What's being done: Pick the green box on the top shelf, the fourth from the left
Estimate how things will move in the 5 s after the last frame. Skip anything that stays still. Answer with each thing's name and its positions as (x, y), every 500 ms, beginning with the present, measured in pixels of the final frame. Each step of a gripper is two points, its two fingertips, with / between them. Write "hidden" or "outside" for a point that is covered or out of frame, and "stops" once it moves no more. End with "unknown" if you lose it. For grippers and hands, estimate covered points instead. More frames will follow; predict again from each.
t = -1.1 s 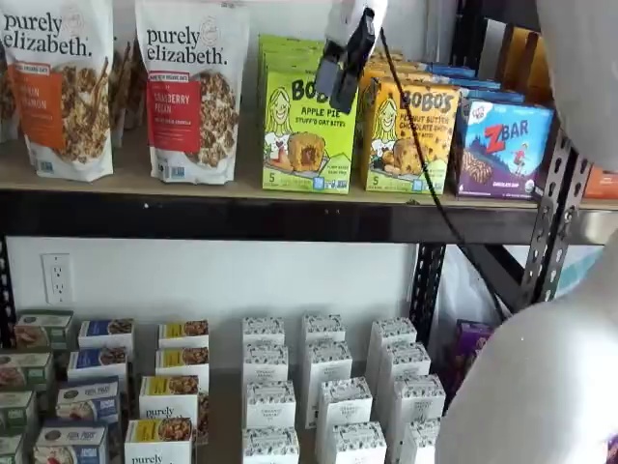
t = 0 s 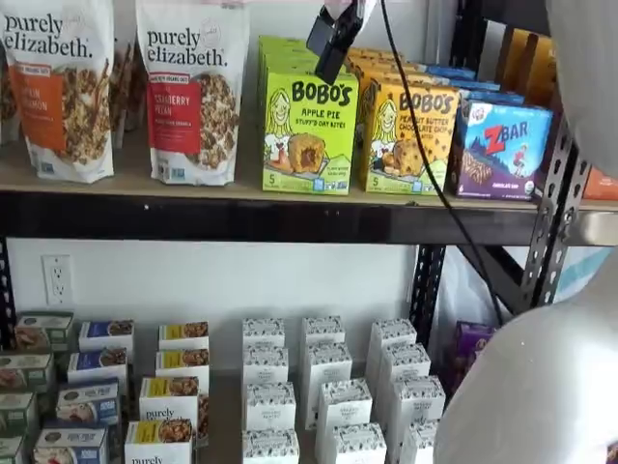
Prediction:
black two-finger gripper: (324, 79)/(315, 50) (323, 78)/(315, 50) (323, 86)/(315, 57) (325, 102)/(316, 70) (329, 113)/(320, 81) (327, 120)/(319, 88) (321, 124)/(313, 93) (319, 123)/(313, 97) (318, 123)/(313, 102) (318, 120)/(313, 100) (319, 116)/(314, 97)

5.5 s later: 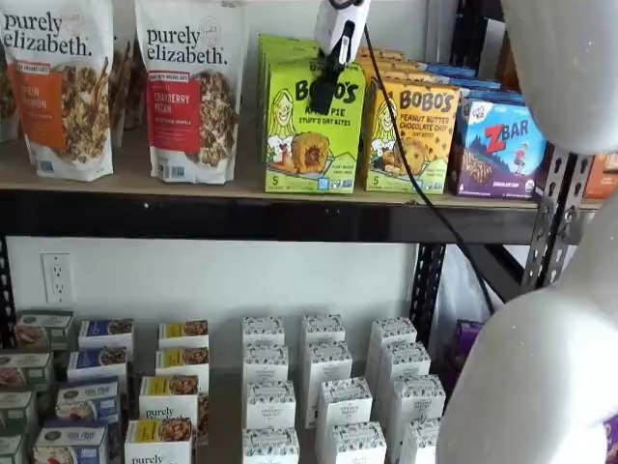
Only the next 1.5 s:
green Bobo's apple pie box: (314, 127) (318, 126) (328, 133) (341, 152)
black two-finger gripper: (320, 112)/(315, 94) (323, 109)/(319, 91) (335, 118)/(329, 99) (348, 136)/(341, 115)

